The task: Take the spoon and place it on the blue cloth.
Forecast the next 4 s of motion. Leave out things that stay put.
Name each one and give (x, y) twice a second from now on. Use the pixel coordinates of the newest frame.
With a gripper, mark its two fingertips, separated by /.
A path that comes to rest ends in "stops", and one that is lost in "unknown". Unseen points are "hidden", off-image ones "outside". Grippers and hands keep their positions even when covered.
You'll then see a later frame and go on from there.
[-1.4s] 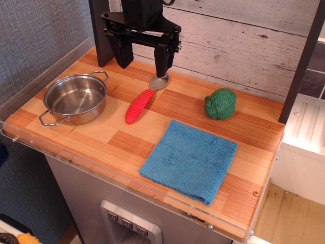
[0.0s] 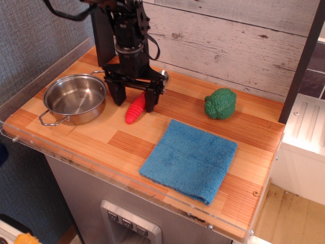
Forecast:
spoon with red handle: (146, 97) (143, 95) (147, 103) (165, 118) (177, 157) (183, 151) (189, 145) (186, 156) (186, 158)
black robot gripper: (119, 104)/(149, 111) (131, 100)/(148, 105) (136, 108)/(151, 112) (153, 123)/(170, 128) (165, 163)/(182, 170) (170, 157)/(188, 164) (176, 150)/(194, 157) (155, 137)/(188, 147) (129, 109)/(161, 119)

